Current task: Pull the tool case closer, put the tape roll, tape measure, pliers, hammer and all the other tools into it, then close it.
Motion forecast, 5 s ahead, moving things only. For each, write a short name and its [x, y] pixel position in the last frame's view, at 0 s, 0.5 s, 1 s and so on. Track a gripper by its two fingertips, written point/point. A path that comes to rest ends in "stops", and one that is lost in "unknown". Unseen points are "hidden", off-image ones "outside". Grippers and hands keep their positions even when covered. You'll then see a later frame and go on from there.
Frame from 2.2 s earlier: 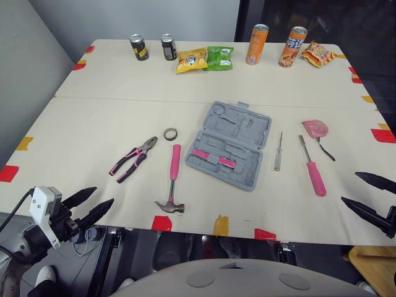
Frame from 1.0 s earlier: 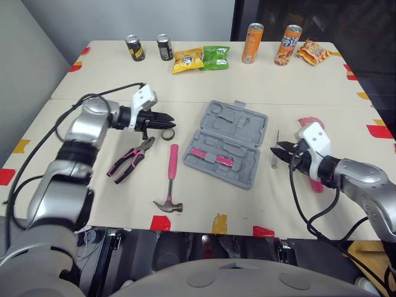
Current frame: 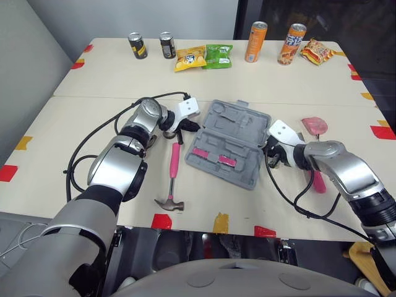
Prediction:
grey plastic tool case: [229, 144] [229, 151] [230, 157] [227, 168] [223, 177] [221, 189] [220, 197] [222, 200] stops
left gripper: [200, 127]/[200, 129] [200, 137]/[200, 138] [200, 147]/[200, 148] [196, 157]/[196, 159] [192, 166]/[192, 167] [188, 178]/[188, 179] [187, 185]/[187, 187] [187, 188]/[187, 190] [184, 192]/[184, 194] [163, 146]/[163, 148] [121, 167]/[129, 176]
right gripper: [264, 147]/[262, 150] [261, 150]/[260, 152] [259, 153]/[259, 154] [257, 163]/[257, 164] [255, 171]/[255, 173] [254, 183]/[254, 184] [254, 193]/[254, 195] [255, 195]/[255, 197] [265, 188]/[265, 190] [273, 153]/[272, 155] [324, 170]/[314, 183]

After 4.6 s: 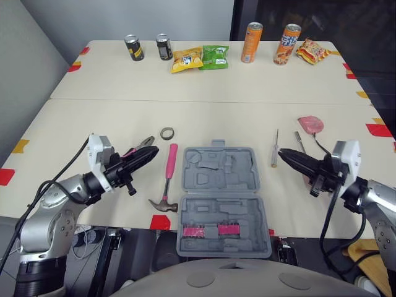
black tape roll: [169, 134] [169, 134] [169, 134] [169, 134] [169, 134] [169, 134] [170, 134] [174, 133] [180, 138] [187, 145] [194, 152]
left gripper: [158, 147]/[159, 149] [107, 174]/[119, 185] [106, 156]/[120, 177] [143, 123]/[149, 148] [162, 120]/[162, 140] [168, 128]/[166, 142] [173, 135]/[169, 143] [175, 136]/[173, 142] [180, 141]/[180, 146] [189, 148]/[188, 153] [197, 154]/[195, 159]
right gripper: [280, 149]/[278, 153] [340, 177]/[327, 195] [330, 159]/[316, 185] [297, 137]/[288, 167] [287, 134]/[281, 165] [285, 136]/[280, 167] [285, 139]/[280, 171] [286, 145]/[282, 179] [288, 149]/[283, 185] [288, 153]/[283, 190] [289, 157]/[283, 195]

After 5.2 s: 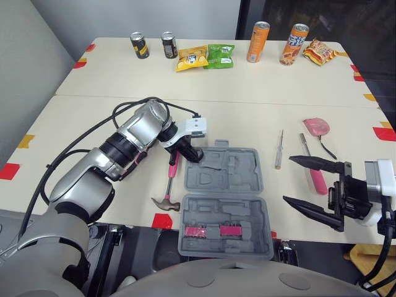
left gripper: [199, 157]/[198, 161] [200, 158]/[199, 163] [200, 152]/[198, 157] [197, 141]/[200, 152] [198, 146]/[201, 157] [199, 150]/[202, 161] [196, 147]/[198, 157] [164, 135]/[172, 143] [118, 168]/[138, 179] [111, 176]/[131, 188] [148, 143]/[161, 166]
right gripper: [289, 158]/[283, 197] [290, 158]/[283, 197] [290, 158]/[283, 197] [290, 150]/[282, 186] [289, 151]/[281, 187] [288, 151]/[280, 187] [287, 148]/[277, 181] [286, 142]/[270, 166] [311, 166]/[294, 185] [337, 174]/[318, 191] [330, 137]/[309, 150]

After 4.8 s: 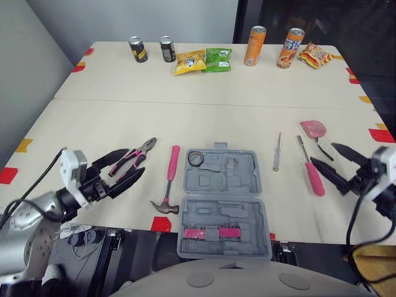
pink tape measure: [312, 128] [312, 128] [312, 128] [312, 128] [318, 134] [326, 146] [339, 174] [334, 196] [314, 207] [297, 210] [295, 212]
pink-handled screwdriver: [312, 167] [310, 166] [309, 166] [309, 166] [312, 168] [315, 170] [315, 170] [313, 171] [307, 170] stops
left gripper: [129, 149]/[145, 168] [175, 134]/[185, 163] [193, 133]/[201, 165] [194, 138]/[201, 171] [181, 143]/[187, 176] [168, 147]/[172, 181] [170, 150]/[171, 184] [170, 156]/[170, 193] [166, 166]/[163, 205] [159, 172]/[154, 213] [149, 174]/[145, 214]
right gripper: [331, 144]/[310, 158] [329, 128]/[307, 137] [320, 130]/[307, 137] [312, 135]/[308, 139] [321, 143]/[319, 146] [333, 157]/[331, 159] [340, 187]/[338, 189] [329, 208]/[328, 211] [309, 220]/[307, 223] [297, 220]/[297, 230] [299, 207]/[302, 236]

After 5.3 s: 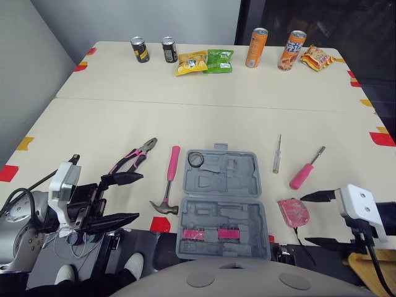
pink tape measure: [294, 213] [293, 212] [290, 209] [290, 209] [289, 208] [275, 187] [254, 159] [245, 159] [237, 160] stops
pink-handled screwdriver: [304, 170] [304, 169] [301, 165] stops
pink and black pliers: [133, 160] [132, 160] [129, 162] stops
left gripper: [144, 176]/[140, 214] [139, 179]/[136, 219] [142, 183]/[137, 223] [141, 185]/[136, 226] [142, 185]/[137, 226] [142, 178]/[138, 218] [141, 168]/[139, 207] [138, 167]/[137, 205] [135, 167]/[135, 203] stops
right gripper: [300, 199]/[304, 239] [287, 197]/[297, 234] [278, 192]/[292, 226] [278, 193]/[292, 227] [277, 193]/[290, 223] [267, 174]/[275, 201] [248, 147]/[251, 172] [242, 148]/[244, 171] [235, 150]/[236, 171] [237, 148]/[236, 167] [237, 148]/[233, 163]

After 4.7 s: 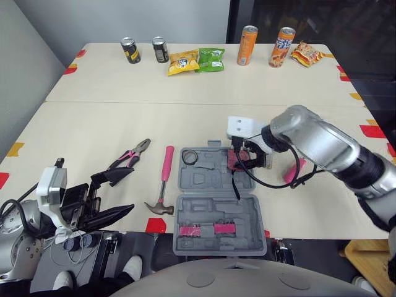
left gripper: [134, 169]/[134, 205] [135, 164]/[136, 199] [136, 163]/[137, 199] [134, 149]/[144, 173] [126, 145]/[144, 159] [98, 178]/[116, 191] [92, 171]/[111, 184] [108, 154]/[124, 171] [124, 150]/[137, 165] [127, 151]/[138, 163] [133, 156]/[140, 172]
right gripper: [241, 145]/[235, 166] [235, 150]/[231, 161] [237, 152]/[234, 163] [242, 143]/[238, 153] [257, 145]/[250, 158] [305, 185]/[295, 212] [304, 174]/[296, 202] [259, 151]/[261, 190] [257, 142]/[256, 181] [257, 143]/[254, 182] [243, 134]/[237, 168]

